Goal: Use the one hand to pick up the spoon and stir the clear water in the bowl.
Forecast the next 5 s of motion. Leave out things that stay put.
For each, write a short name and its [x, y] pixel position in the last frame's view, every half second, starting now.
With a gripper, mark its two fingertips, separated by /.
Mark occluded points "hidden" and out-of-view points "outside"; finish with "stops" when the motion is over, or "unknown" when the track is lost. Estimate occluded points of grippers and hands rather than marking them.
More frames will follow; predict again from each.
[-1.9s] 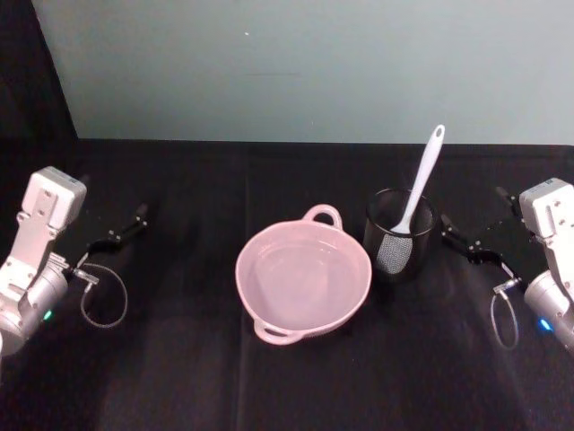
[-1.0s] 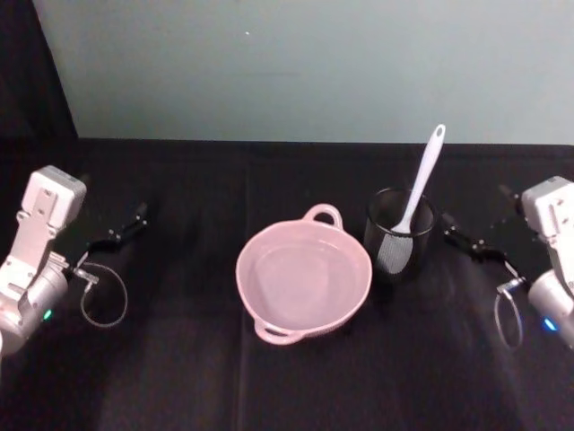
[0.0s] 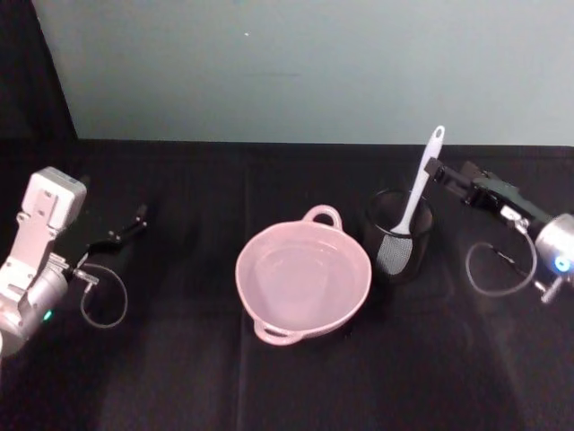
white silicone spoon: [413, 201] [413, 201] [412, 201] [412, 200] [407, 200] [407, 174] [411, 136] [413, 120] [385, 143] [340, 180] [294, 217]
robot's right gripper: [428, 165]/[462, 168] [418, 141]/[441, 156] [417, 138]/[436, 148] [418, 136]/[429, 142] [425, 137]/[427, 138] [417, 108]/[421, 106] [418, 56]/[423, 52] [419, 55]/[424, 52] [418, 56]/[423, 52] [309, 106]/[313, 101] [282, 168]/[286, 163]

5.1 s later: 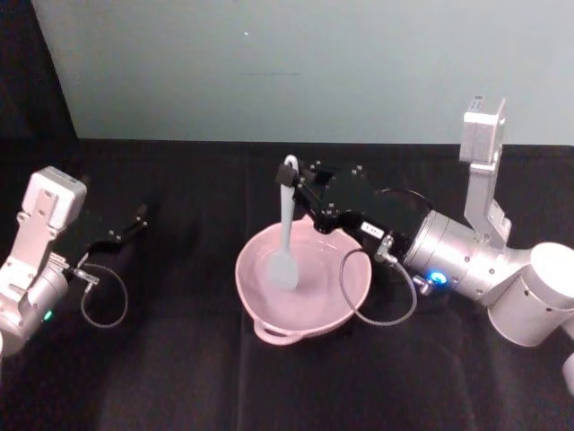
white silicone spoon: [285, 224] [292, 213] [314, 214] [305, 219] [270, 222] [320, 199] [314, 228] [280, 235] [296, 214] [321, 205] [304, 213]
robot's right gripper: [280, 173]/[284, 168] [272, 169]/[276, 165] [320, 148]/[325, 144] [290, 185]/[294, 180] [262, 171]/[266, 167] [314, 147]/[319, 143] [304, 176]/[308, 172] [261, 188]/[266, 183] [292, 155]/[296, 152] [331, 158]/[335, 154] [284, 189]/[288, 184]

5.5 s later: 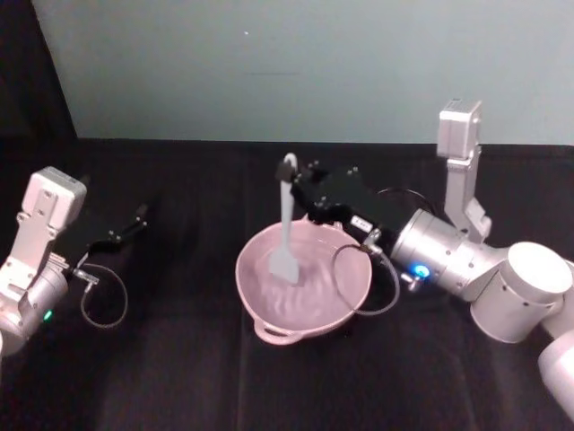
white silicone spoon: [286, 220] [330, 209] [319, 231] [291, 238] [305, 213] [325, 210] [320, 217] [293, 220] [316, 206] [309, 231] [295, 233]
robot's right gripper: [281, 168]/[286, 164] [337, 151]/[342, 147] [316, 183]/[320, 178] [264, 188]/[269, 183] [285, 156]/[289, 152] [332, 150]/[337, 147] [300, 188]/[305, 183] [270, 182]/[274, 178] [311, 154]/[315, 151] [321, 174]/[326, 170] [273, 189]/[277, 185]

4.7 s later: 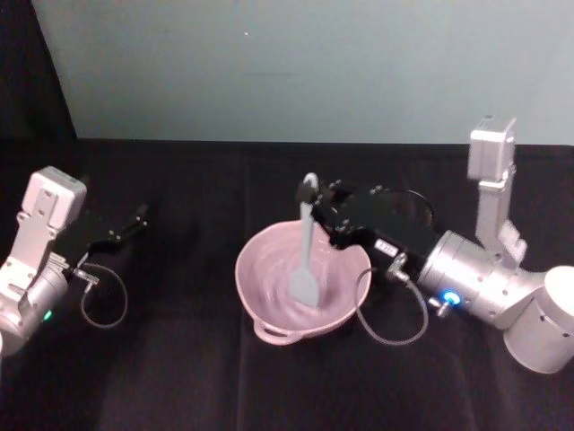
white silicone spoon: [306, 242] [288, 228] [284, 228] [291, 237] [294, 237] [309, 200] [358, 141] [393, 142] [410, 169] [418, 183] [421, 192]
robot's right gripper: [299, 191]/[303, 186] [268, 181]/[273, 177] [300, 156]/[305, 152] [316, 173]/[321, 168] [277, 190]/[282, 185] [295, 149]/[300, 144] [356, 78]/[362, 72] [393, 88]/[399, 83] [420, 112]/[425, 110] [441, 123]/[446, 123] [435, 136]/[439, 136]

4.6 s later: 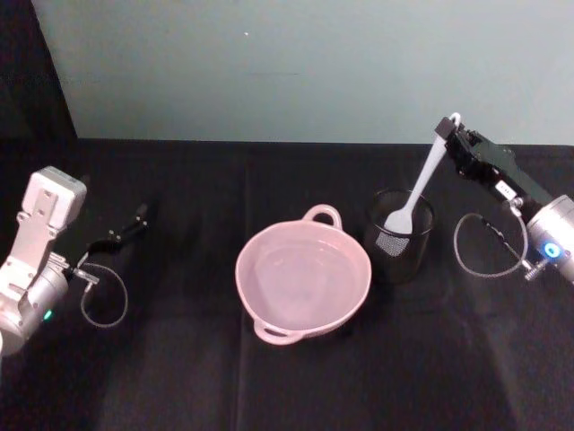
white silicone spoon: [419, 186] [421, 193] [423, 200] [425, 207] stops
robot's right gripper: [441, 126]/[446, 125] [433, 138]/[438, 138] [437, 145]/[441, 145] [443, 150]/[460, 152] [458, 177]/[492, 177] [471, 206]/[513, 196] [467, 202]/[515, 181] [462, 208]/[510, 188] [458, 214]/[506, 195] stops

